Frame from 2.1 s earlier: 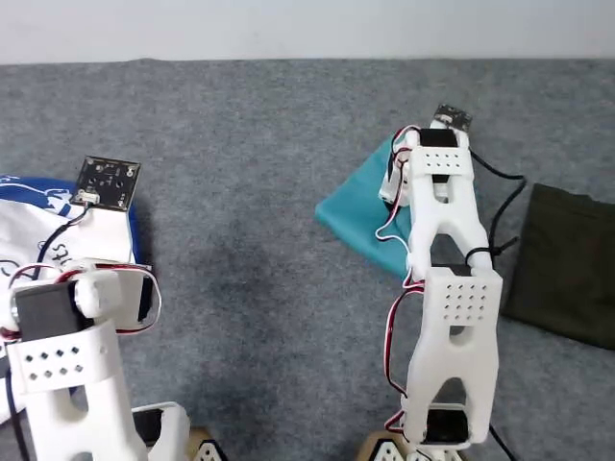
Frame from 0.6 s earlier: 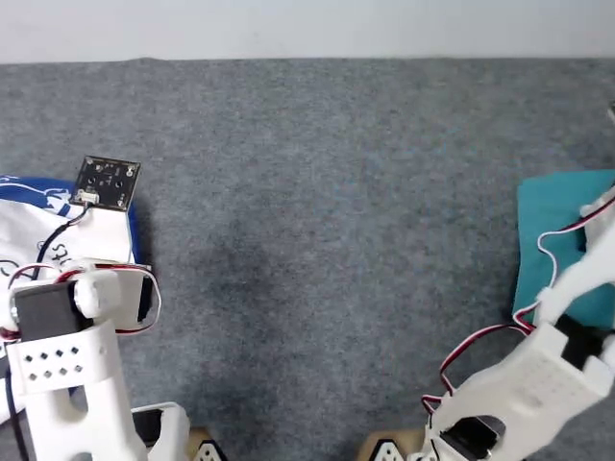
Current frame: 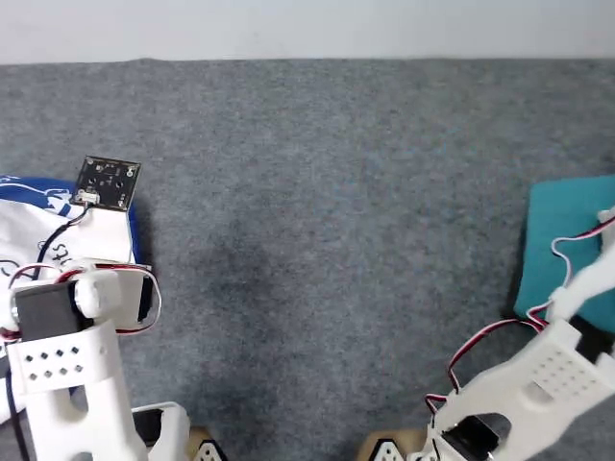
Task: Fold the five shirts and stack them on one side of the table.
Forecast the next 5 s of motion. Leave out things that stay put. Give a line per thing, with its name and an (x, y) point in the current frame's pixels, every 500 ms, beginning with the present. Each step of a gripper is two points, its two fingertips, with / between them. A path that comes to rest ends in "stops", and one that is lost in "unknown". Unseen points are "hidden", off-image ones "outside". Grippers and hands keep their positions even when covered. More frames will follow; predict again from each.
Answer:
folded teal shirt: (584, 252) (582, 257) (581, 262) stops
white shirt with cartoon print: (40, 286) (40, 286) (40, 286) (40, 286) (40, 286) (40, 286) (40, 286) (38, 284) (43, 276) (102, 273) (161, 271)
left gripper: (123, 307)/(133, 309) (123, 307)/(133, 309) (123, 307)/(133, 309) (122, 307)/(133, 309) (92, 307)/(117, 312) (69, 307)/(105, 322) (73, 305)/(97, 318) (76, 294)/(84, 300) (80, 261)/(88, 265) (187, 243)/(195, 248) (294, 225)/(302, 231)
right gripper: (612, 245)/(606, 251) (602, 235)/(589, 245) (591, 226)/(572, 240) (591, 216)/(567, 235) (564, 233)/(539, 249) (525, 265)/(500, 276) (513, 280)/(488, 289) (513, 283)/(488, 292) stops

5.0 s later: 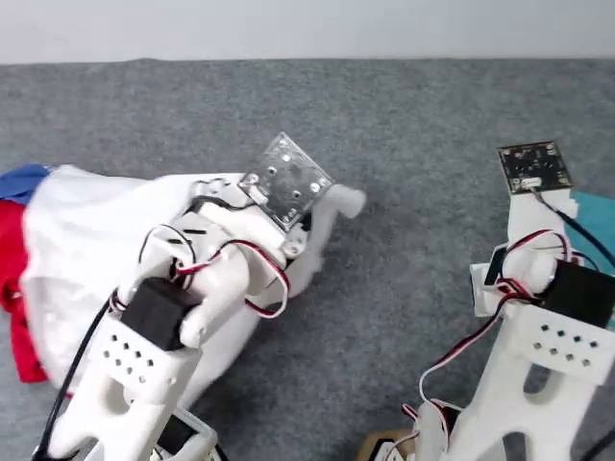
white shirt with cartoon print: (161, 271) (252, 256) (254, 257) (254, 257) (254, 257) (254, 257) (254, 252) (249, 231) stops
red shirt: (23, 298) (29, 323) (30, 328) stops
left gripper: (294, 225)/(302, 231) (303, 179)/(315, 188) (284, 193)/(310, 210) (244, 266)/(271, 290) (226, 325)/(252, 347) (228, 350)/(243, 362) (222, 341)/(230, 347) (178, 284)/(186, 289) (135, 269)/(156, 277) (117, 264)/(147, 278) (137, 288)/(177, 306)
right gripper: (512, 285)/(487, 294) (507, 298)/(482, 307) (500, 312)/(475, 322) (500, 314)/(475, 324) (500, 314)/(475, 324) (500, 314)/(475, 324) (500, 314)/(475, 324) (500, 314)/(475, 324) (500, 314)/(475, 324) (500, 314)/(475, 324) (497, 318)/(472, 328)

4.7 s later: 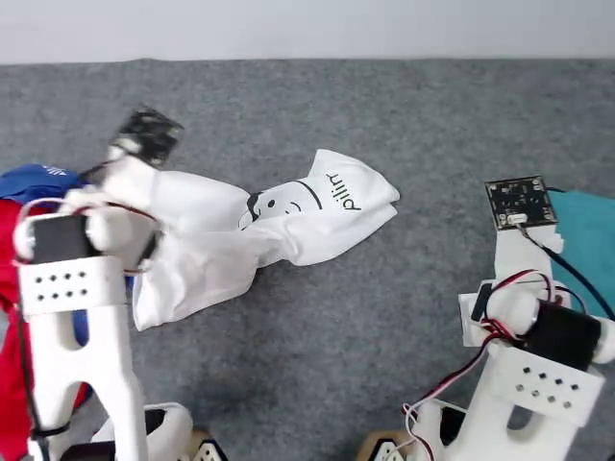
left gripper: (112, 262)/(145, 279) (154, 305)/(199, 324) (138, 309)/(175, 325) (158, 311)/(201, 329) (162, 315)/(192, 329) (166, 319)/(184, 328) (167, 321)/(175, 326) (159, 313)/(167, 317) stops
right gripper: (500, 314)/(475, 324) (495, 321)/(470, 330) (495, 321)/(470, 330) (495, 321)/(470, 330) (495, 321)/(470, 330) (495, 321)/(470, 330) (488, 310)/(463, 321) (456, 254)/(431, 271) (421, 215)/(399, 237) (392, 199)/(378, 220) (384, 182)/(374, 194)

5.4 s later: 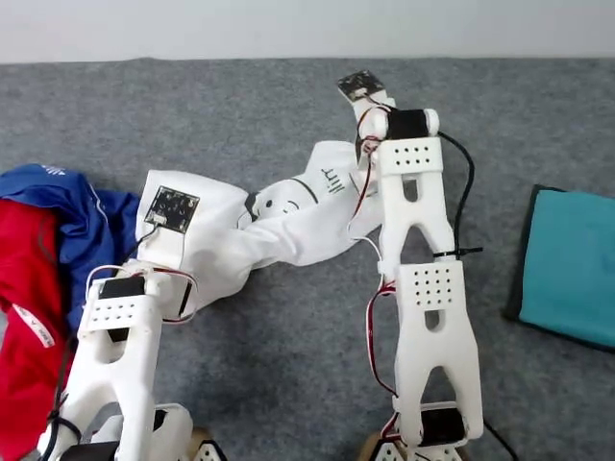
white shirt with cartoon print: (248, 230) (248, 230) (248, 230) (244, 225) (268, 159) (286, 129) (291, 163) (285, 222) (274, 274) (269, 291) (269, 292)
left gripper: (156, 312)/(163, 316) (156, 312)/(163, 316) (156, 312)/(163, 316) (151, 295)/(159, 299) (111, 171)/(118, 174) (82, 98)/(90, 101) (80, 121)/(87, 124) (96, 177)/(104, 181) (119, 243)/(126, 247) (126, 287)/(134, 291) (121, 291)/(129, 294)
right gripper: (377, 168)/(371, 173) (381, 189)/(369, 207) (383, 210)/(377, 217) (376, 149)/(370, 155) (435, 85)/(428, 91) (483, 48)/(476, 54) (501, 65)/(494, 72) (483, 132)/(476, 139) (432, 223)/(426, 230) (394, 260)/(384, 272) (397, 266)/(382, 288)

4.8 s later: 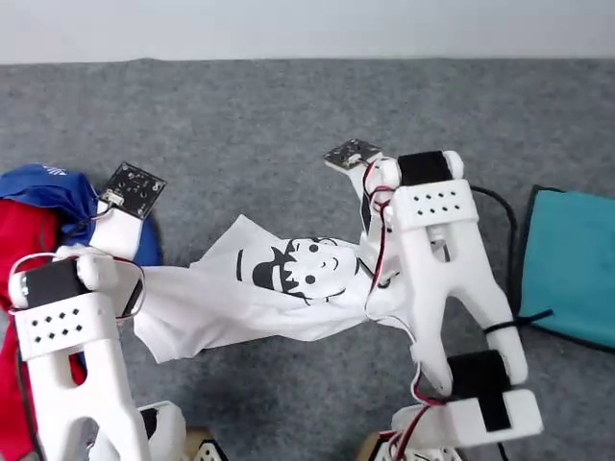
white shirt with cartoon print: (269, 292) (269, 292) (269, 292) (269, 292) (273, 283) (283, 261) (292, 238) (286, 245) (271, 277) stops
left gripper: (120, 289)/(128, 293) (123, 293)/(131, 297) (126, 297)/(134, 301) (127, 298)/(135, 302) (127, 280)/(135, 284) (128, 237)/(135, 241) (128, 193)/(136, 197) (118, 203)/(126, 207) (105, 268)/(113, 271) (110, 285)/(118, 289) (112, 286)/(120, 290)
right gripper: (396, 261)/(381, 283) (398, 273)/(382, 296) (399, 284)/(382, 308) (399, 288)/(385, 311) (410, 269)/(399, 290) (437, 219)/(428, 235) (465, 169)/(457, 179) (439, 185)/(430, 196) (366, 249)/(354, 268) (353, 243)/(340, 264) (353, 248)/(341, 268)

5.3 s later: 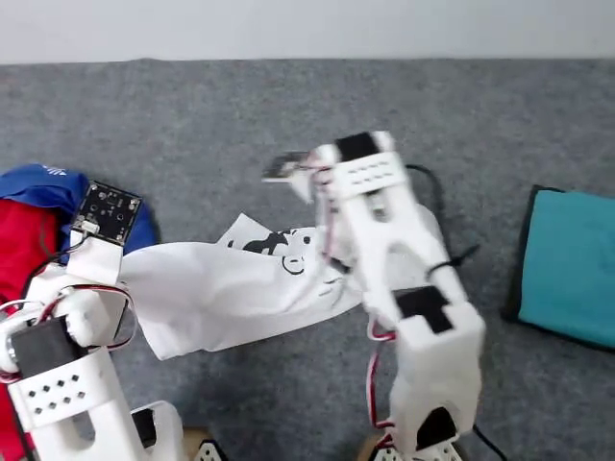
white shirt with cartoon print: (273, 279) (261, 283) (261, 283) (261, 283) (261, 283) (253, 281) (246, 288) (246, 295) stops
left gripper: (113, 287)/(121, 291) (80, 305)/(87, 308) (81, 308)/(88, 311) (81, 309)/(89, 312) (82, 309)/(89, 312) (69, 295)/(77, 298) (56, 286)/(64, 289) (63, 298)/(71, 301) (74, 310)/(82, 313) stops
right gripper: (353, 251)/(341, 270) (311, 203)/(301, 219) (336, 241)/(322, 260) (320, 261)/(310, 276) (311, 275)/(304, 286) (339, 224)/(332, 232) (402, 219)/(388, 231) (381, 268)/(363, 285) (321, 296)/(305, 315) (307, 288)/(294, 304) (293, 279)/(283, 293)

